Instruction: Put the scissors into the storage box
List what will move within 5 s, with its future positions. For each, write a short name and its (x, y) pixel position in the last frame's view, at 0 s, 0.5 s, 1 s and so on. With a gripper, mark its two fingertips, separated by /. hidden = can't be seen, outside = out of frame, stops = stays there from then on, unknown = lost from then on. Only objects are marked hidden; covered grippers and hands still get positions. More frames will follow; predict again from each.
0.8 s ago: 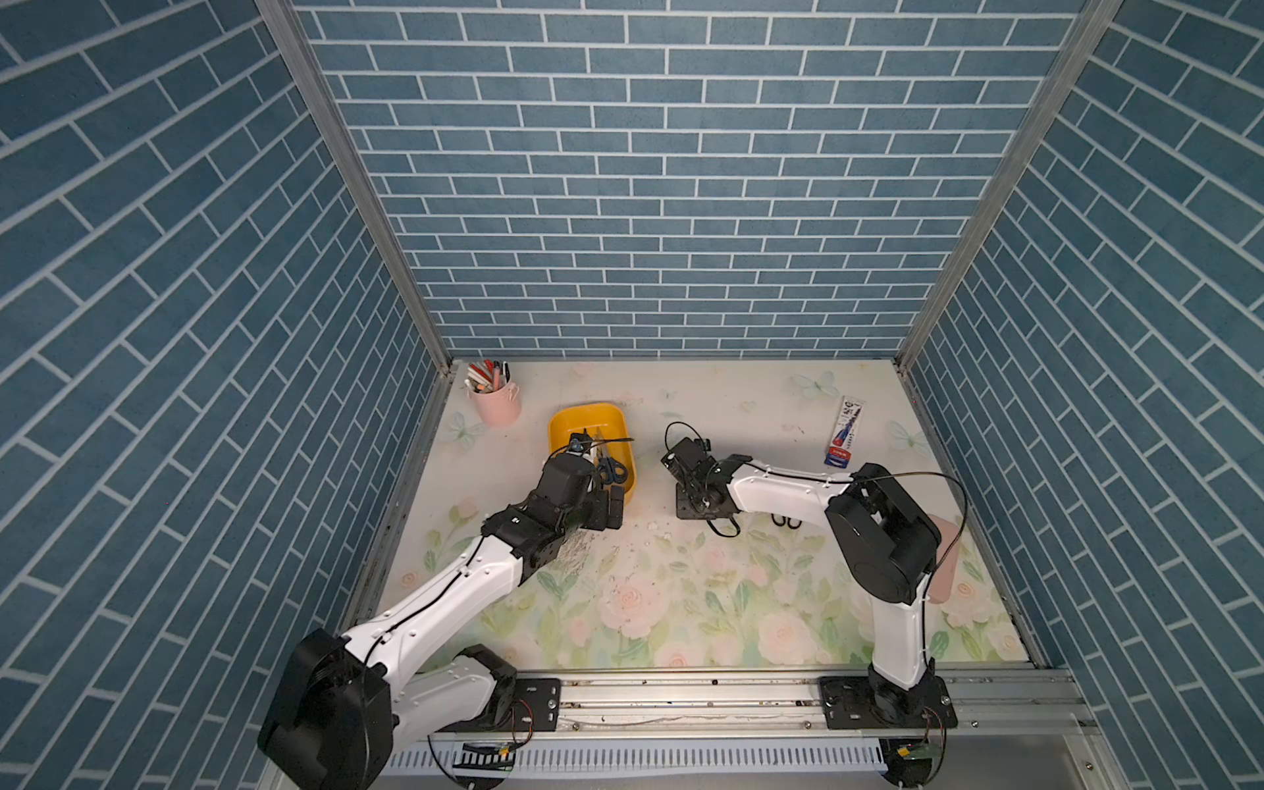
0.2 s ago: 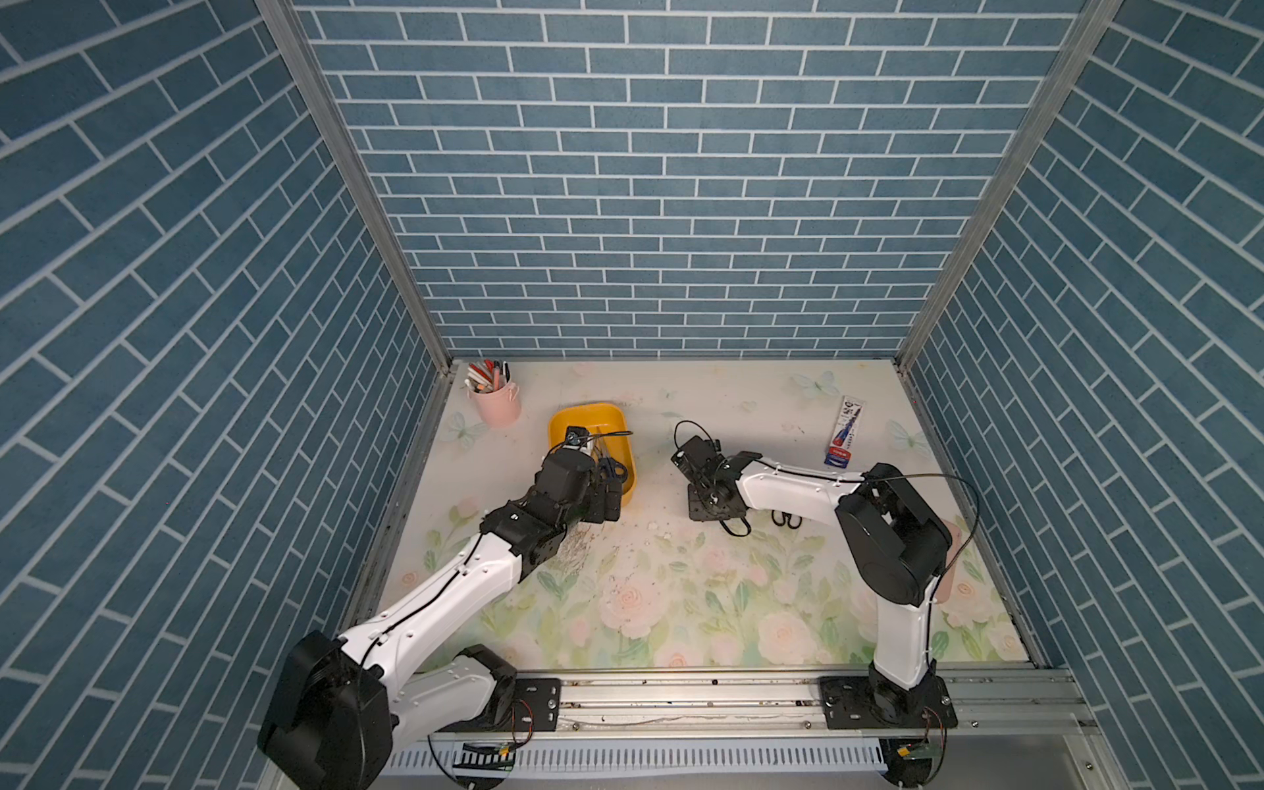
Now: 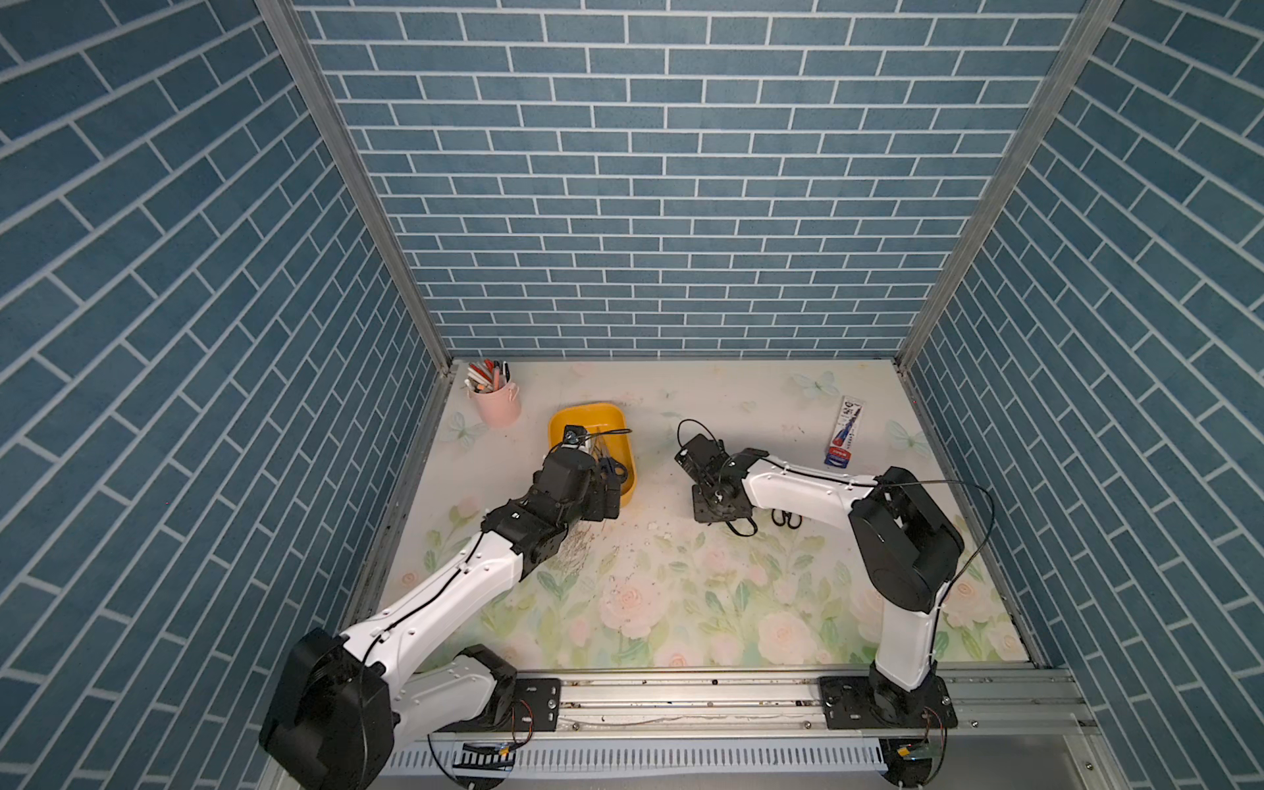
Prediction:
left gripper: (591, 486)/(616, 490) (583, 480)/(611, 484) (571, 472)/(603, 477) (555, 470)/(588, 475) (615, 484)/(649, 492) (695, 515)/(728, 527) (694, 515)/(726, 527) (693, 515)/(723, 527) (690, 515)/(720, 527) (688, 514)/(717, 526) (674, 503)/(705, 512)
right gripper: (699, 517)/(699, 498) (694, 503)/(692, 481) (660, 471)/(656, 448) (605, 473)/(600, 452) (692, 478)/(698, 471) (780, 506)/(794, 508) (778, 507)/(792, 508) (776, 508)/(790, 508) (782, 499)/(792, 499) (782, 498)/(792, 498) (772, 493)/(783, 493)

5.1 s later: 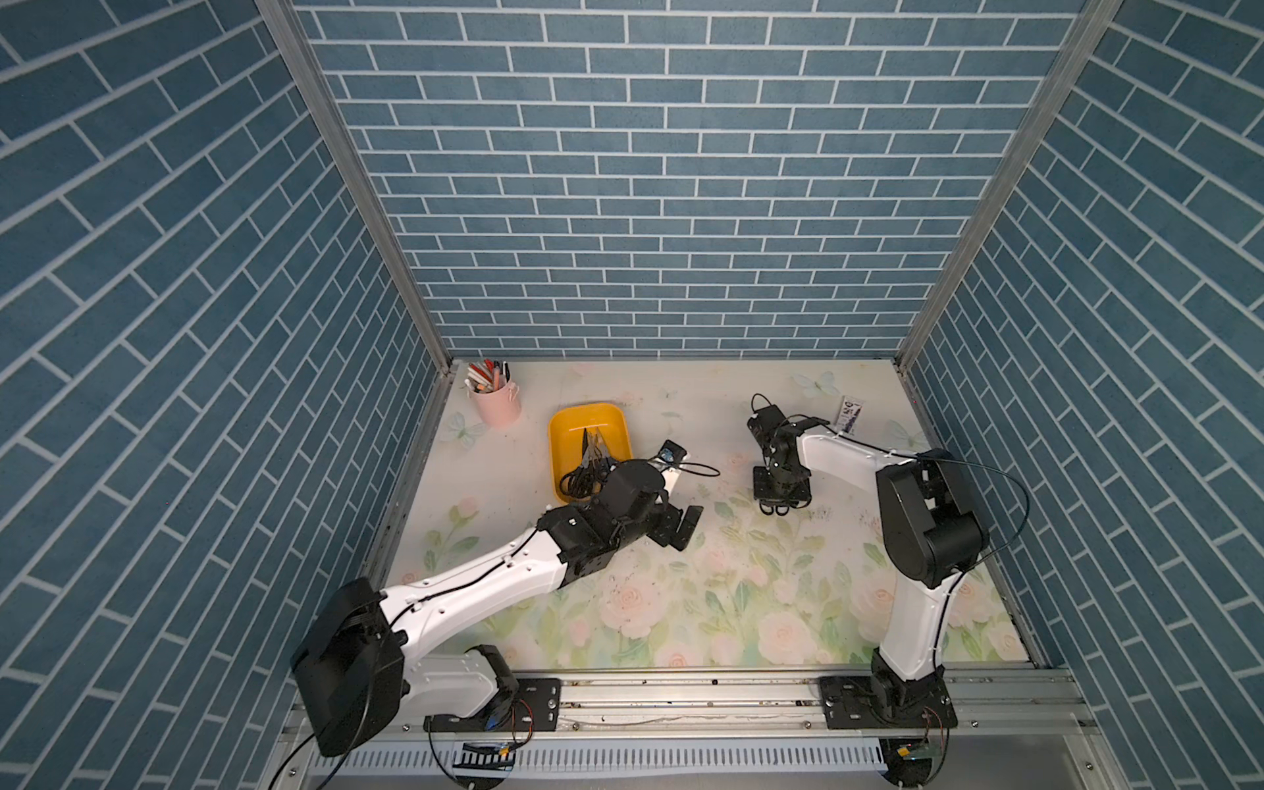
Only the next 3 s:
black-handled scissors: (774, 496) (727, 472) (677, 438) (606, 460) stops
left gripper: (670, 500)/(701, 508) (608, 484)/(638, 488) (589, 480)/(618, 484) (549, 474)/(585, 478) (474, 484)/(551, 466) (446, 521)/(517, 504) (482, 482)/(539, 476)
right gripper: (768, 492)/(780, 492) (721, 468)/(733, 468) (671, 438)/(683, 438) (600, 472)/(596, 452) (632, 452)/(622, 425) (826, 506)/(869, 502) (826, 474)/(881, 474)

